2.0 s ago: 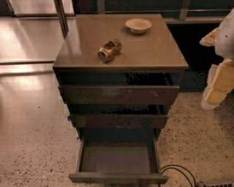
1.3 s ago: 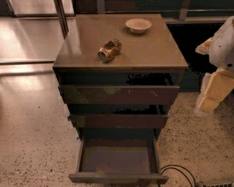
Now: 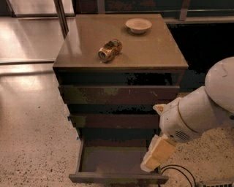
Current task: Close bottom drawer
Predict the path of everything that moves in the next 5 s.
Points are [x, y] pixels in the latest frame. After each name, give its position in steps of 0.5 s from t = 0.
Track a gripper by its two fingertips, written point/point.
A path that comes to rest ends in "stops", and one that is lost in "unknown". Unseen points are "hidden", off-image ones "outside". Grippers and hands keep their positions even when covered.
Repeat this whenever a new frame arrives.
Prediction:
robot gripper with yellow fingers: [154, 107]/[144, 169] [144, 115]/[132, 173] [138, 121]/[125, 175] [135, 128]/[120, 178] [131, 134]/[115, 180] [129, 143]/[113, 184] [124, 159]/[112, 186] [121, 165]/[110, 186] [119, 163]/[107, 186] [118, 165]/[106, 186] [113, 169]/[103, 186]

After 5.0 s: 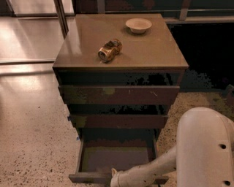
dark gray drawer: [119, 159] [119, 159] [119, 159] [119, 159] [119, 159] [119, 149] [119, 145] [119, 143] [119, 141] [119, 140] [119, 136]
robot gripper with yellow fingers: [113, 169]/[103, 186] [111, 180]/[102, 186] [110, 182]/[100, 186] [108, 181]/[98, 186] [106, 181]/[96, 186] [105, 171]/[95, 186] [105, 168]/[94, 186] [102, 162]/[92, 186] [101, 157]/[90, 186] [101, 154]/[90, 184] [101, 150]/[89, 179]

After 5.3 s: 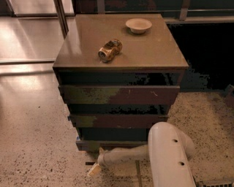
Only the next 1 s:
dark gray drawer: [119, 134] [119, 130] [119, 128]
robot gripper with yellow fingers: [101, 148]/[89, 176] [101, 143]/[89, 169] [101, 139]/[90, 165]

